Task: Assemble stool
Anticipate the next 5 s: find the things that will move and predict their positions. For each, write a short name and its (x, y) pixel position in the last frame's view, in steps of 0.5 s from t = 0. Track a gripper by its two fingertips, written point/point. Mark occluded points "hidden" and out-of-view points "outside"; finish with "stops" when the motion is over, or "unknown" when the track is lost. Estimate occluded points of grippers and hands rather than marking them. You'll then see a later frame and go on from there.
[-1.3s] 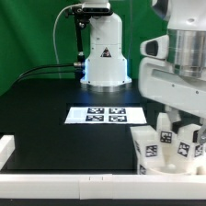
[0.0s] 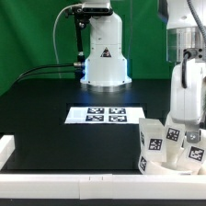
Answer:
white stool with tagged legs: (172, 153) (170, 154) (170, 154) (170, 154) (170, 154) (170, 154) (170, 154) (170, 154) (168, 153) (165, 153) (167, 153)
gripper: (197, 134)/(195, 140) (188, 123)/outside (178, 124)/outside (180, 126)/outside (192, 130)/outside (193, 129)/outside (196, 151)/(193, 136) (187, 148)/(187, 140) (181, 145)/(189, 141) (160, 148)/(178, 146) (160, 146)/(182, 150)

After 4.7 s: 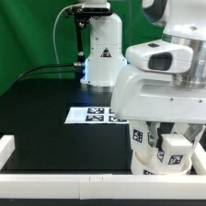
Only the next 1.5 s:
white stool with tagged legs: (164, 153) (169, 153) stops
gripper: (160, 147)/(179, 147) (159, 146)/(181, 150) (157, 144)/(176, 151) (152, 144)/(166, 153)

